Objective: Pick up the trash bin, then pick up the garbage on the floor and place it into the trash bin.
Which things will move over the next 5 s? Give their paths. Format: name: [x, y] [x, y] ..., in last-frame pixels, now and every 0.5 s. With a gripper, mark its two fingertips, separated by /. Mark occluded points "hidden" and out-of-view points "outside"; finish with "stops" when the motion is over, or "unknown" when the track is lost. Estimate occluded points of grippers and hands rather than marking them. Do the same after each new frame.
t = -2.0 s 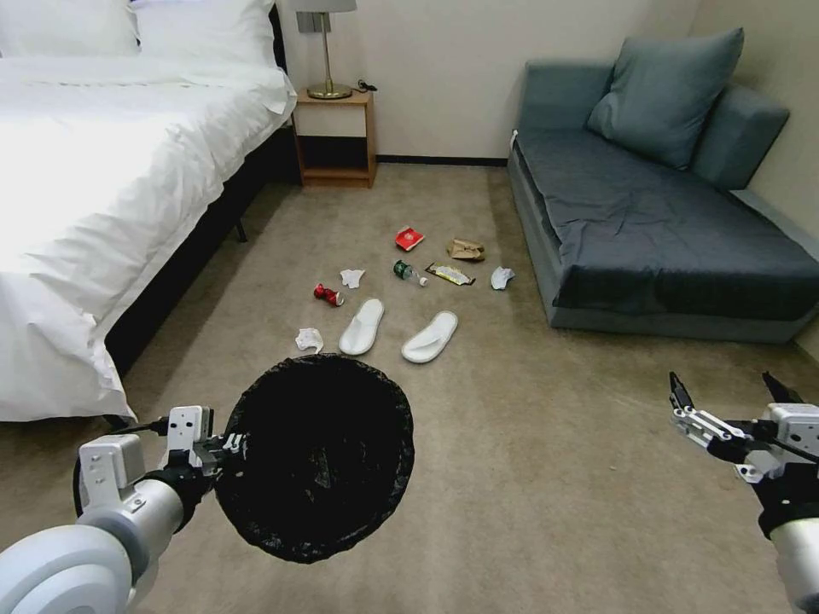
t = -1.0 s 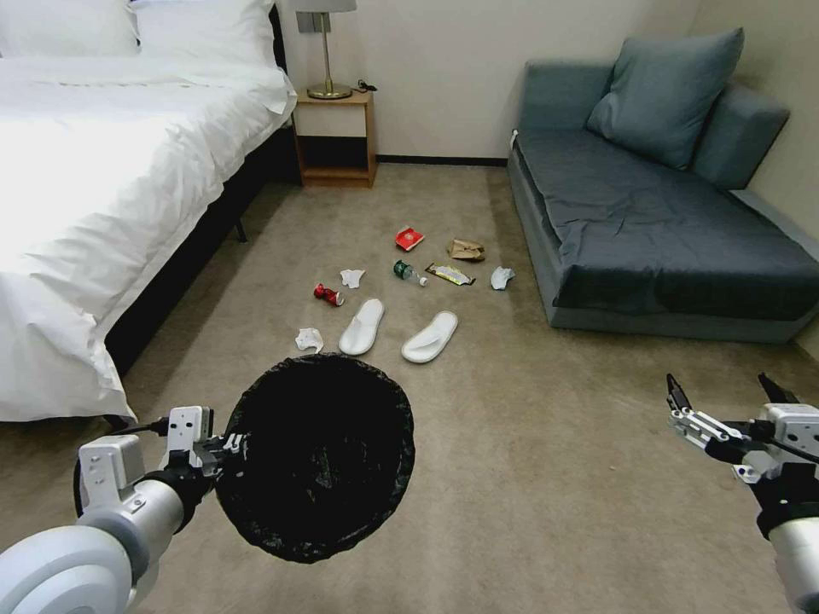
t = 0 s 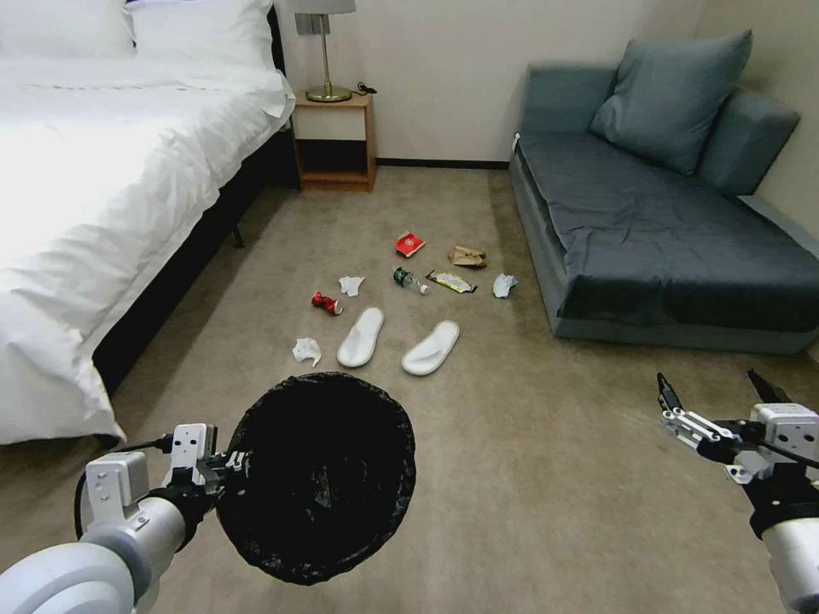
trash bin with black liner: [317, 477] [320, 477] [321, 476] [322, 473] [322, 466] [319, 444] [323, 432] [320, 424] [319, 419] [322, 421] [325, 425]
white slipper: [431, 349] [440, 381] [475, 428] [536, 490] [569, 542] [575, 559] stops
white slipper: [361, 338] [364, 366] [394, 400] [444, 445] [468, 484] [471, 498] stops
crumpled white tissue: [307, 350] [302, 368] hidden hidden [394, 490] stops
robot's left gripper: [255, 444]/[256, 444] [257, 444]/[258, 444] [259, 441]/[260, 441] [261, 439]/[262, 439] [260, 434]/[261, 434] [257, 408]/[258, 408] [262, 395]/[263, 395] [254, 386]/[255, 386] [254, 384]/[255, 384] [259, 387]/[261, 387] [260, 389]/[261, 389]
robot's right gripper: [753, 375]/[661, 377] [750, 374]/[659, 377] [748, 372]/[657, 375] [747, 372]/[656, 375] [749, 373]/[657, 376] [724, 408]/[644, 403] [637, 491]/[580, 473] [591, 524]/[541, 503] [582, 533]/[535, 508] [614, 529]/[565, 501] [622, 553]/[574, 522]

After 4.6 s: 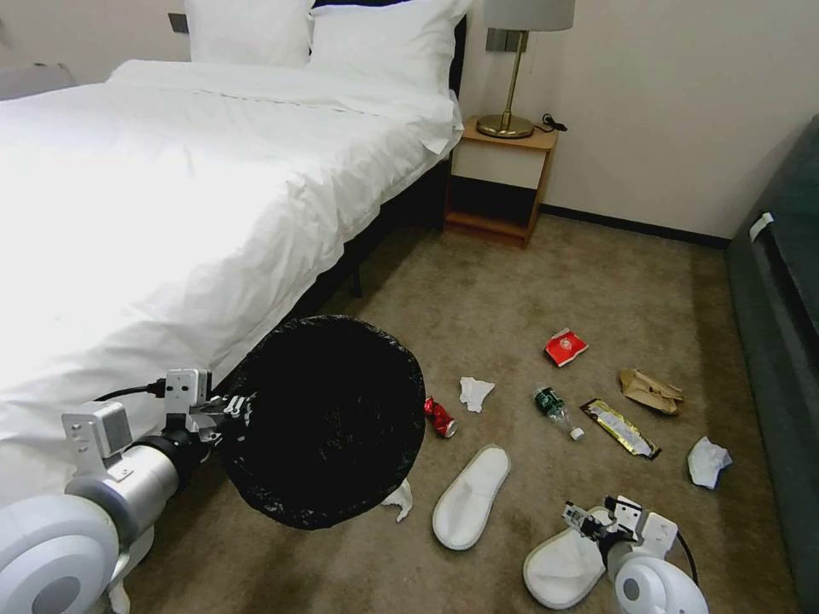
trash bin with black liner: [322, 422] [325, 425] [328, 429] [331, 425] [335, 426] [336, 426] [339, 429] [339, 422] [334, 424] [345, 421] [363, 415]
white slipper: [575, 559] [575, 559] [575, 559] [575, 559] [573, 558] [568, 554] [568, 554] [589, 514] [631, 404] [585, 317] [512, 255]
robot's left gripper: [259, 387]/[260, 387] [260, 389]/[261, 389] [265, 392]/[266, 392] [268, 387]/[269, 387] [271, 386]/[272, 386] [272, 386]/[273, 386] [276, 388]/[277, 388] [276, 382]/[277, 382] [274, 385]/[275, 385] [279, 390]/[280, 390] [314, 374]/[315, 374]
robot's right gripper: [617, 532]/[568, 504] [623, 559]/[576, 527] [620, 570]/[573, 537] [615, 583]/[568, 550] [593, 576]/[561, 555] [564, 567]/[558, 562] [562, 565]/[562, 565] [588, 517]/[588, 517] [636, 407]/[635, 407] [600, 309]/[600, 309] [508, 268]/[508, 268]

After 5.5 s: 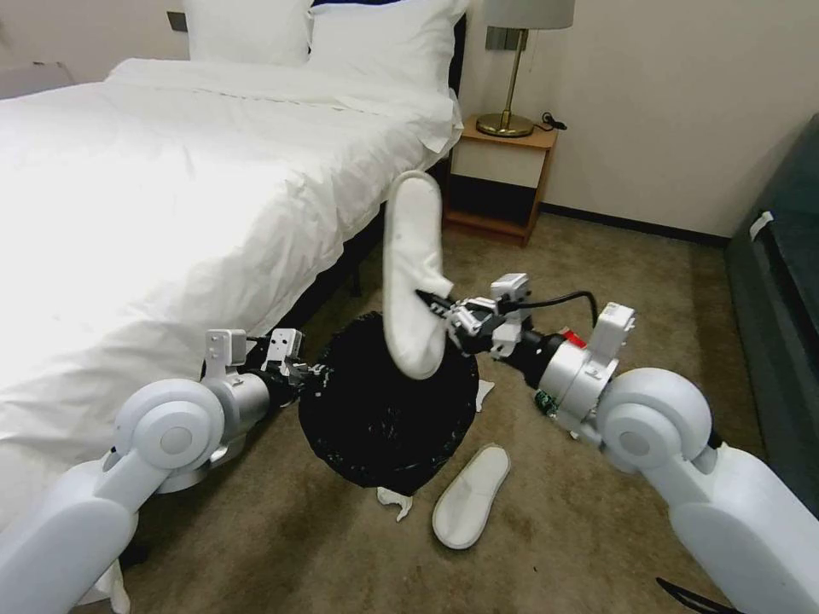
trash bin with black liner: [389, 403] [380, 395] [371, 388] [359, 385] [347, 382] [335, 380] [339, 376] [342, 373] [344, 373] [345, 377] [346, 382]
white slipper: [416, 275] [383, 319] [351, 363] [337, 379] [324, 394] [311, 409] [314, 406] [318, 402] [320, 402] [321, 406] [322, 409]
robot's left gripper: [337, 370]/[338, 370] [327, 366]/[327, 366] [320, 358]/[321, 358] [311, 358]/[311, 358] [279, 361]/[280, 361] [279, 354]/[280, 354] [283, 348]/[283, 348] [285, 343]/[286, 343] [287, 346]/[288, 346] [287, 350]/[288, 350] [289, 354]/[289, 354]
robot's right gripper: [428, 289]/[427, 289] [355, 319]/[355, 320] [360, 316]/[339, 331] [386, 296]/[340, 325] [510, 177]/[457, 185] [574, 326]/[528, 322] [537, 410]/[496, 403] [507, 451]/[466, 444] [504, 472]/[464, 466] [492, 493]/[450, 487] [476, 500]/[434, 496]

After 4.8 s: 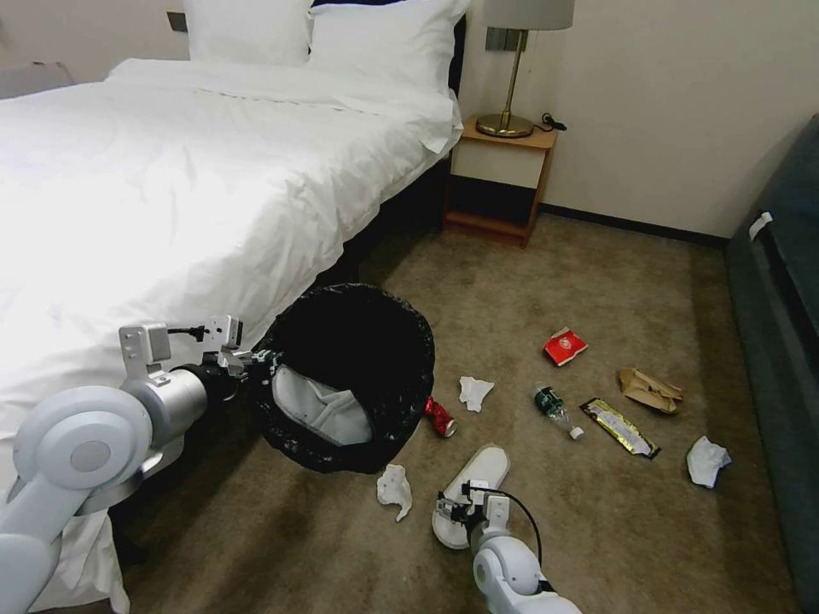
trash bin with black liner: [346, 379] [347, 386] [348, 388] [347, 390] [344, 391] [349, 412] [352, 418] [353, 417] [354, 415] [354, 410] [349, 398]
white slipper: [321, 407] [322, 413] [324, 415] [324, 417] [320, 420] [326, 435] [328, 443] [329, 440] [331, 438] [331, 435] [327, 425]
white slipper: [471, 498] [466, 496] [463, 494] [485, 472] [545, 405] [575, 239] [463, 246] [407, 300] [352, 354] [368, 390] [383, 399]
robot's left gripper: [288, 351]/[289, 351] [290, 358]/[290, 358] [292, 361]/[292, 361] [292, 362]/[293, 362] [289, 366]/[290, 366] [297, 379]/[298, 379] [300, 383]/[301, 383] [300, 381]/[301, 381] [304, 380]/[304, 380] [305, 378]/[306, 378] [297, 371]/[298, 371]
robot's right gripper: [482, 499]/[440, 494] [461, 507]/[430, 505] [453, 503]/[446, 502] [470, 486]/[470, 486] [546, 392]/[545, 392] [571, 270]/[571, 270] [460, 275]/[460, 275] [392, 344]/[392, 344] [355, 365]/[350, 370] [360, 335]/[327, 366] [390, 273]/[337, 308]

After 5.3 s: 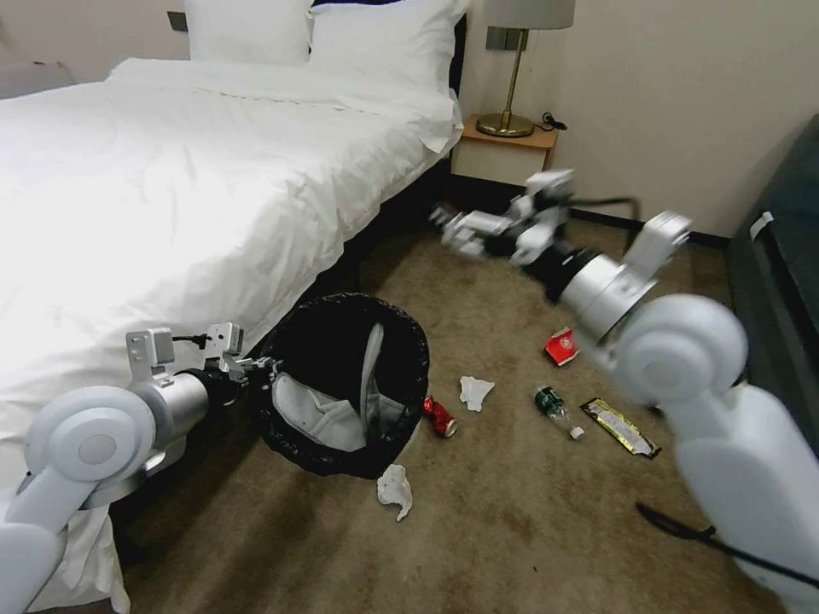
trash bin with black liner: [342, 385] [338, 367] [335, 348] [334, 332] [338, 321] [347, 321] [349, 322] [350, 324] [351, 325] [348, 328] [346, 336]
white slipper: [320, 413] [318, 396] [315, 379] [314, 364] [319, 356] [326, 354] [328, 354] [328, 356] [329, 357] [327, 361] [325, 369]
white slipper: [375, 384] [373, 365] [370, 347] [370, 331] [375, 321] [383, 321] [385, 321] [386, 323] [386, 324] [384, 328] [380, 338]
crumpled white tissue: [394, 490] [394, 490] [394, 490] [394, 490] [394, 490] [394, 490] [394, 490] [397, 491] [407, 483] [435, 436] [489, 355]
robot's left gripper: [288, 360]/[288, 360] [283, 353]/[284, 352] [277, 331]/[277, 330] [276, 308]/[276, 308] [280, 302]/[281, 302] [290, 299]/[290, 299] [291, 299]/[292, 299] [292, 302]/[293, 302] [292, 301]/[293, 301] [291, 305]/[292, 305] [284, 307]/[285, 307]
robot's right gripper: [478, 185]/[424, 198] [556, 259]/[508, 257] [523, 377]/[483, 379] [459, 414]/[422, 422] [426, 446]/[391, 459] [400, 470]/[364, 486] [401, 475]/[373, 487] [404, 480]/[396, 484] [404, 475]/[404, 475] [439, 406]/[439, 406] [508, 335]/[508, 335]

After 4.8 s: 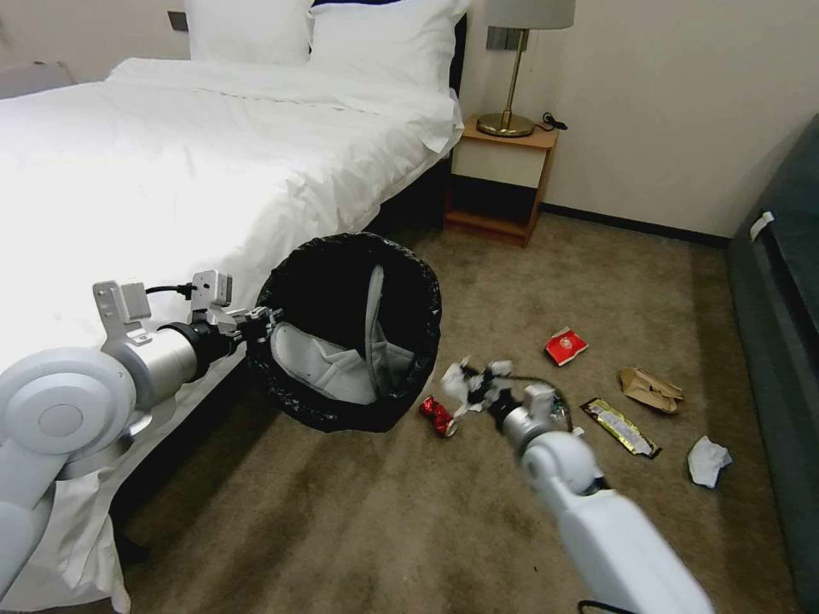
trash bin with black liner: [344, 331] [348, 344] [357, 366] [371, 394] [382, 415] [385, 406] [388, 397] [373, 367] [358, 338] [346, 317] [342, 302]
white slipper: [324, 365] [327, 376] [334, 395] [346, 420] [355, 439] [359, 431] [362, 423] [349, 396] [335, 369] [324, 350] [320, 336]
white slipper: [380, 333] [381, 345] [388, 369] [400, 400] [410, 423] [414, 416] [417, 409] [402, 374] [387, 339] [376, 317] [372, 303]
crumpled white tissue: [458, 385] [534, 310] [519, 296] [442, 322] [381, 343] hidden hidden hidden hidden hidden hidden
robot's left gripper: [286, 309]/[287, 309] [283, 311]/[283, 311] [311, 361]/[312, 361] [323, 376]/[324, 376] [328, 375]/[329, 375] [332, 371]/[332, 371] [333, 362]/[334, 362] [320, 347]/[321, 347] [299, 317]/[299, 317] [287, 299]/[288, 299] [284, 280]/[285, 280]
robot's right gripper: [470, 359]/[470, 359] [556, 306]/[556, 306] [534, 195]/[534, 196] [428, 252]/[428, 252] [369, 320]/[369, 320] [370, 312]/[346, 330] [390, 296]/[341, 330] [465, 161]/[411, 169] [535, 184]/[484, 181] [588, 274]/[540, 272] [538, 344]/[499, 348]

